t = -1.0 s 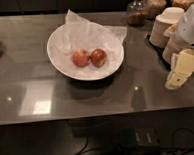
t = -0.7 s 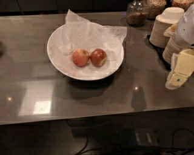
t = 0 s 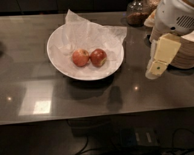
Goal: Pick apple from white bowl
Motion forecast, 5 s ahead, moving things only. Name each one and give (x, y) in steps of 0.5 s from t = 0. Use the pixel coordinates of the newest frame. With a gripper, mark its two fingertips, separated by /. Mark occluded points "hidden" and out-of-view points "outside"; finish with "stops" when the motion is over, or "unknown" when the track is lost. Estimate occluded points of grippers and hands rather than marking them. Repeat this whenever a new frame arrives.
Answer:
robot gripper with cream fingers: (151, 76)/(145, 24) (135, 74)/(133, 17) (132, 74)/(131, 17) (116, 78)/(119, 30) (108, 78)/(112, 36) (103, 69)/(107, 36) (100, 65)/(104, 35) (99, 67)/(102, 37) (98, 68)/(100, 39) (96, 69)/(97, 45) (96, 69)/(95, 46)

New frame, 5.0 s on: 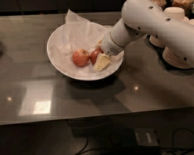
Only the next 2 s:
dark red apple: (98, 57) (98, 57) (98, 58) (95, 53) (91, 44)
red-yellow apple: (81, 58) (81, 58) (81, 59) (81, 64) (82, 68)
robot gripper with cream fingers: (96, 69)/(95, 46) (95, 67)/(95, 48) (95, 67)/(95, 49) (92, 63)/(92, 45) (87, 54)/(88, 35)

